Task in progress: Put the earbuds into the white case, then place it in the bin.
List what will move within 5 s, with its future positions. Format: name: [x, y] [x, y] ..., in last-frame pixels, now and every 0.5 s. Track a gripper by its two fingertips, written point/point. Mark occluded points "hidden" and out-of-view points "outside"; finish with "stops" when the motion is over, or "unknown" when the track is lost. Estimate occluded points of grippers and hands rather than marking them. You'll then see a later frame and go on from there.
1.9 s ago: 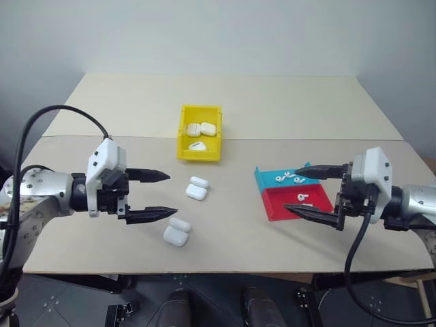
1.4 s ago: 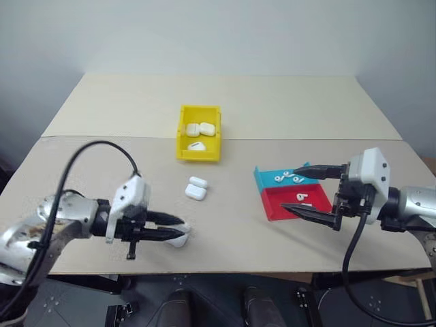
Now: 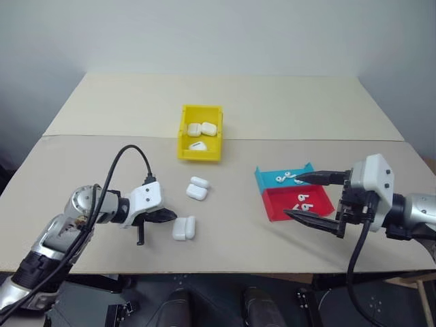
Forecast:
white earbud case: [184, 229] [184, 229] [184, 229] [184, 229] [184, 229] [184, 229] [182, 223] [193, 164] [203, 149] [213, 149] [219, 150]
left gripper: [175, 215]/[177, 217] [174, 198]/[172, 222] [170, 193]/[166, 226] [172, 209]/[168, 242] [179, 214]/[177, 243] [180, 217]/[179, 243] [178, 213]/[177, 237] [193, 158]/[199, 183] [204, 145]/[213, 172] [213, 144]/[223, 174] [219, 144]/[230, 176]
right gripper: [294, 178]/[283, 211] [292, 177]/[281, 211] [289, 177]/[278, 211] [289, 177]/[278, 210] [288, 178]/[277, 211] [288, 179]/[276, 213] [287, 179]/[275, 213] [291, 172]/[278, 204] [295, 178]/[286, 203] [299, 188]/[294, 206] [299, 194]/[302, 210]

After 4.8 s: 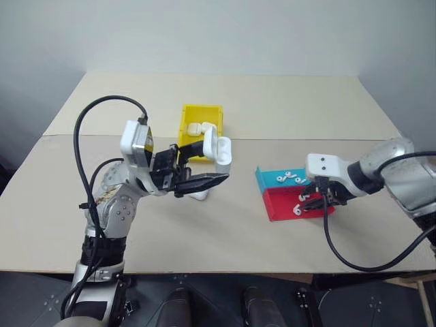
white earbud case: [218, 149] [218, 151] [218, 153] [217, 154] [216, 155] [215, 155] [228, 147] [248, 142] [262, 140] [264, 140] [259, 142]
white earbud: [296, 209] [296, 209] [296, 209] [296, 209] [296, 209] [295, 208] [281, 185] [288, 127] [286, 98] [268, 122] [261, 134]
left gripper: [218, 144]/[229, 176] [218, 145]/[230, 177] [218, 146]/[230, 178] [217, 149]/[228, 179] [216, 150]/[228, 179] [215, 150]/[227, 180] [227, 142]/[240, 172] [247, 137]/[258, 168] [261, 135]/[272, 166] [264, 135]/[273, 166] [259, 137]/[268, 168]
right gripper: [301, 193]/[300, 207] [295, 192]/[301, 209] [289, 189]/[300, 207] [289, 196]/[301, 211] [288, 203]/[301, 216] [289, 205]/[297, 213] [277, 181]/[279, 191] [287, 119]/[285, 127] [287, 89]/[282, 96] [271, 109]/[264, 121] [280, 105]/[268, 128]

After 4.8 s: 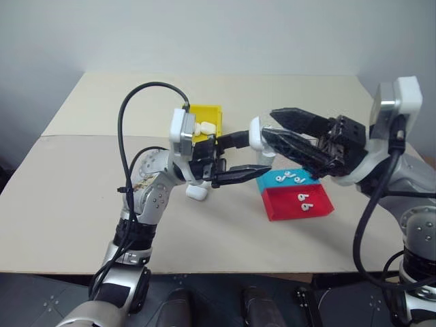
white earbud case: [263, 142] [254, 143] [248, 141] [246, 142] [246, 143] [246, 142] [247, 138] [248, 134] [252, 136] [251, 139] [250, 140]
white earbud: [264, 133] [258, 135] [252, 133] [250, 132] [249, 133] [249, 133] [251, 129] [253, 125] [256, 128] [255, 130] [254, 131]
white earbud: [280, 178] [280, 178] [280, 178] [278, 178] [276, 178] hidden hidden [296, 107] [278, 122] [261, 129] [256, 137]
left gripper: [262, 136]/[272, 168] [253, 138]/[263, 168] [247, 136]/[259, 166] [245, 136]/[258, 166] [244, 137]/[257, 167] [244, 136]/[257, 166] [245, 133]/[258, 163] [247, 129]/[259, 160] [251, 132]/[262, 163] [249, 135]/[260, 165] [249, 136]/[260, 166]
right gripper: [270, 113]/[261, 131] [296, 94]/[279, 125] [277, 147]/[279, 171] [274, 167]/[282, 180] [272, 174]/[280, 182] [277, 164]/[280, 170] [287, 132]/[286, 141] [298, 100]/[291, 111] [279, 115]/[272, 126] [262, 122]/[254, 132] [261, 129]/[255, 143]

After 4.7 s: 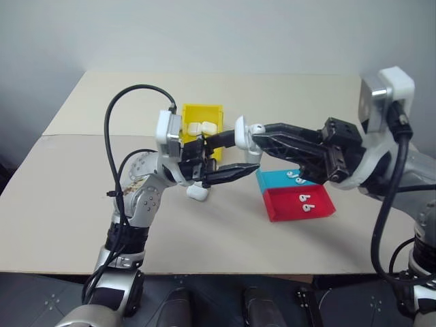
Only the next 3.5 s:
white earbud case: [250, 140] [250, 140] [251, 140] [244, 127] [237, 113] [214, 99] [213, 118] [213, 137]
white earbud: [257, 134] [256, 140] [257, 143] hidden hidden hidden hidden hidden
left gripper: [249, 136]/[260, 166] [249, 136]/[260, 166] [250, 136]/[261, 164] [241, 123]/[254, 147] [231, 110]/[247, 130] [202, 99]/[221, 111] [179, 126]/[201, 141] [156, 154]/[180, 172]
right gripper: [258, 126]/[251, 136] [263, 131]/[258, 147] [272, 131]/[269, 151] [280, 108]/[278, 121] [289, 85]/[287, 92] [297, 101]/[296, 104] [294, 135]/[293, 137] [290, 168]/[289, 170]

